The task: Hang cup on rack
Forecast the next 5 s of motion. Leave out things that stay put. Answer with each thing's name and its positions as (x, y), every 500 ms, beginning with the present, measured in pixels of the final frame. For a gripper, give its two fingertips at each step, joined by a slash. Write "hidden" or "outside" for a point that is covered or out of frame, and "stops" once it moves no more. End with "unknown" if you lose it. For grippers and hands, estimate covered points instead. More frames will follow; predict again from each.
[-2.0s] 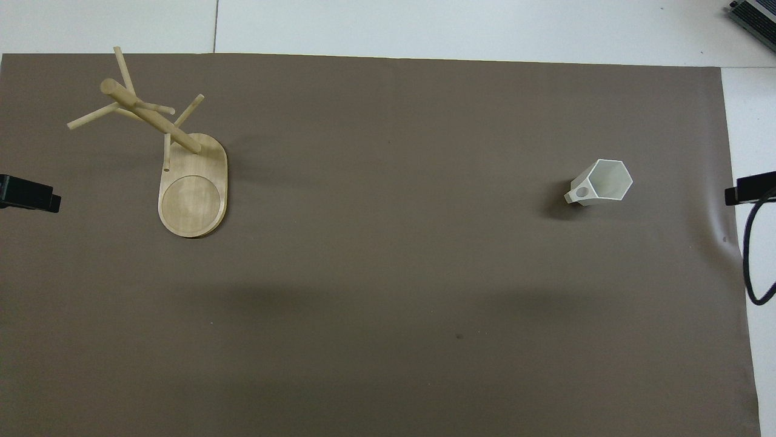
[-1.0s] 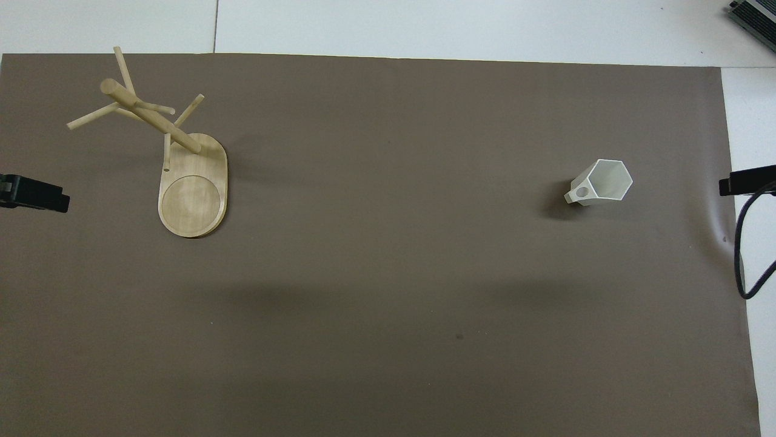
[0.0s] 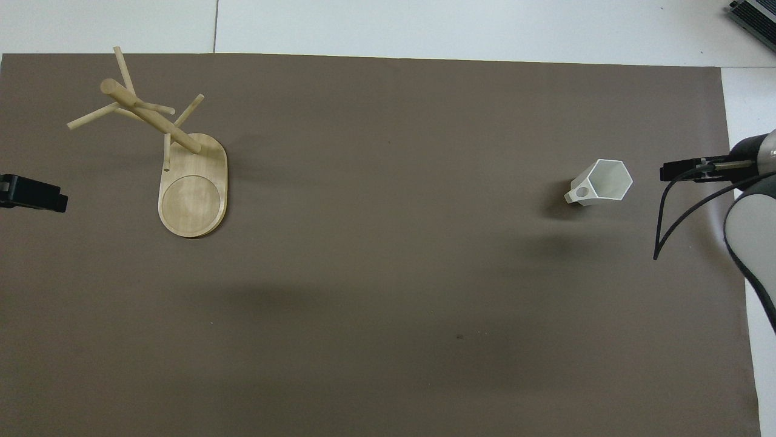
white hexagonal cup: (600, 182) (600, 182) (600, 182) (600, 182) (600, 182) (599, 176) (595, 171) (567, 168) (471, 174) (400, 188) (353, 202)
robot's left gripper: (57, 201)/outside (57, 201)/outside (57, 201)/outside (57, 201)/outside (58, 201)/outside (60, 202)/outside (53, 203)/outside (86, 212)/(24, 199) (120, 209)/(73, 174) (159, 211)/(127, 158) (229, 222)/(205, 164)
robot's right gripper: (719, 172)/(665, 173) (673, 178)/(626, 179) (660, 178)/(616, 180) (640, 180)/(605, 181) (626, 180)/(615, 180) (622, 180)/(618, 180) (621, 170)/(617, 170) (572, 171)/(569, 170) (495, 181)/(492, 180) (422, 195)/(419, 194) (365, 208)/(362, 208)

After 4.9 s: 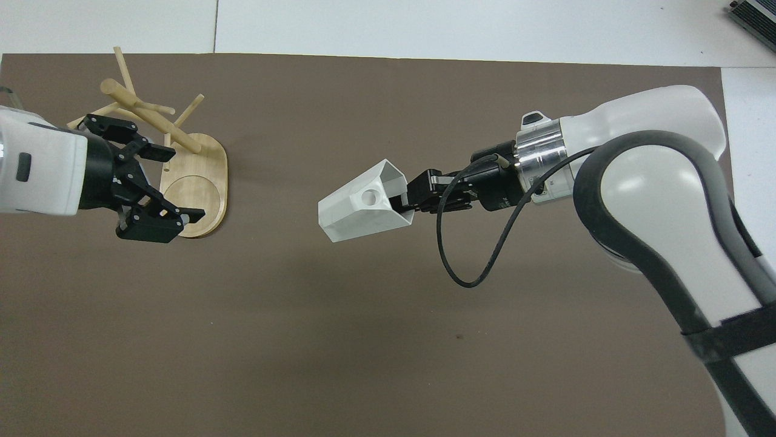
white hexagonal cup: (365, 203) (321, 199) (307, 187) (298, 182) (296, 186) (297, 186) (298, 188) (298, 188) (300, 188) (302, 188) (289, 184)
robot's left gripper: (212, 216)/(187, 159) (266, 240)/(245, 178) (274, 240)/(253, 177) (273, 230)/(249, 168) (278, 224)/(250, 165) (292, 229)/(264, 169) (293, 223)/(270, 174) (293, 223)/(270, 174) (294, 223)/(272, 177) (296, 223)/(274, 178) (283, 219)/(261, 175)
robot's right gripper: (381, 210)/(378, 209) (335, 201)/(332, 199) (331, 194)/(328, 192) (328, 196)/(325, 195) (328, 198)/(325, 196) (328, 198)/(325, 197) (329, 200)/(325, 199) (329, 200)/(325, 199) (332, 201)/(322, 195) (341, 204)/(318, 190) (354, 205)/(318, 180)

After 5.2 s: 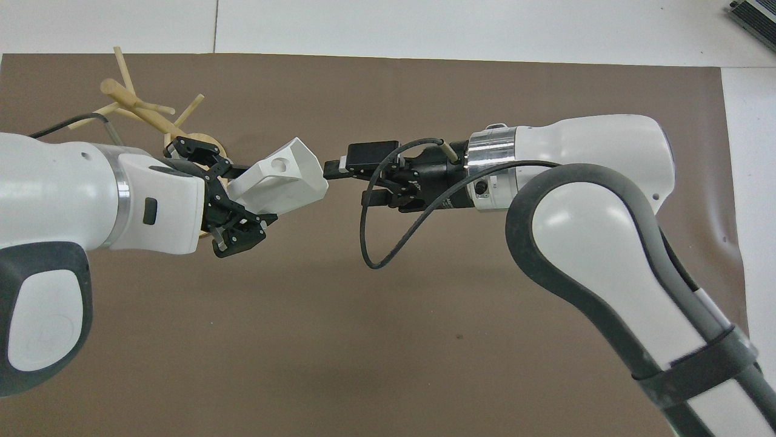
white hexagonal cup: (279, 181) (262, 175) (228, 154) (213, 122) (201, 120) (188, 120) (178, 120) stops
robot's left gripper: (264, 212)/(238, 171) (242, 202)/(207, 177) (234, 168)/(198, 151) (223, 147)/(186, 136) (216, 145)/(179, 138) (204, 141)/(167, 138) (196, 136)/(160, 140) (193, 130)/(163, 141) (189, 129)/(160, 142) (187, 129)/(148, 143) (164, 161)/(110, 161)
robot's right gripper: (371, 187)/(338, 161) (469, 140)/(429, 126) (618, 144)/(567, 142) (723, 163)/(666, 157) (765, 181)/(702, 173) outside/(718, 178) stops

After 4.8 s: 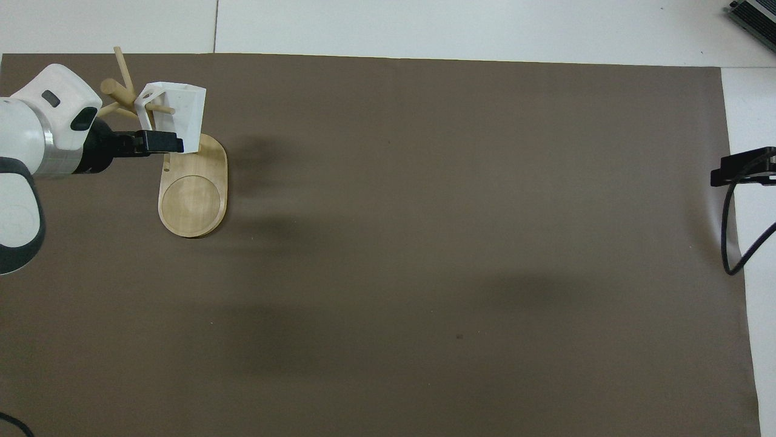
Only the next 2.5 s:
robot's left gripper: (178, 142)/(130, 147) (150, 191)/(90, 186) (108, 200)/(37, 193) (109, 196)/(38, 187) (111, 197)/(39, 189) (102, 196)/(29, 189)

